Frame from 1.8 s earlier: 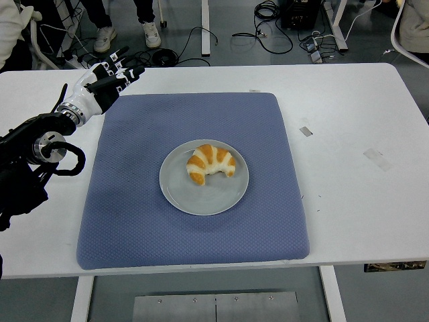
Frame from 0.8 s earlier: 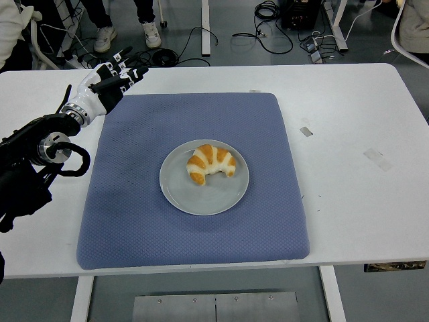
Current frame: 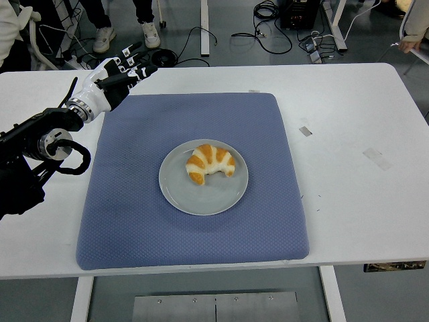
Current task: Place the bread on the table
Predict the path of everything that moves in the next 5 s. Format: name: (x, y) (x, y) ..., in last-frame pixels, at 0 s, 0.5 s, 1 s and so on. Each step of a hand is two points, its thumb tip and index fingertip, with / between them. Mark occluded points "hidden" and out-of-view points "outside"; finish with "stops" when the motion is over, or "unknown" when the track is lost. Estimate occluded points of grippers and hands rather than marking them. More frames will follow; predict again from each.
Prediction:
golden striped croissant: (211, 164) (211, 164) (211, 164) (211, 164) (211, 164) (211, 164) (211, 164) (211, 164) (211, 164) (211, 166) (210, 172)
black and white robot hand: (156, 68)/(141, 43) (179, 92)/(166, 58) (184, 101)/(165, 54) (196, 123)/(190, 70) (187, 136)/(191, 80) (183, 146)/(198, 91) (200, 169)/(221, 116) (206, 178)/(228, 127) (207, 180)/(229, 130) (209, 178)/(229, 142) (210, 172)/(226, 153)

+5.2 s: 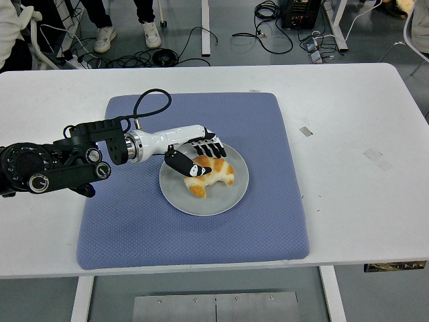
golden striped croissant: (209, 175) (207, 178) (207, 179) (206, 179) (203, 172) (186, 148) (151, 131) (136, 127) (133, 130) (140, 133) (146, 133)
black and white robot hand: (211, 170)/(225, 156) (210, 180)/(232, 147) (205, 190)/(231, 144) (207, 187)/(227, 160) (205, 176)/(220, 160) (190, 152)/(204, 135) (154, 135)/(167, 118) (139, 130)/(150, 113) (136, 133)/(146, 116) (143, 136)/(153, 119) (149, 136)/(160, 117)

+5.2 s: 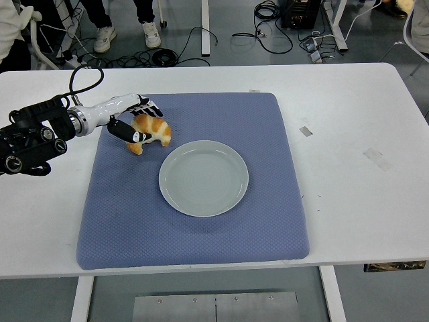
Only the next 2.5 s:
black and white robot hand: (151, 136)/(162, 115) (150, 136)/(161, 96) (157, 100)/(152, 52) (147, 58)/(128, 15) (131, 47)/(106, 13) (106, 47)/(84, 25)

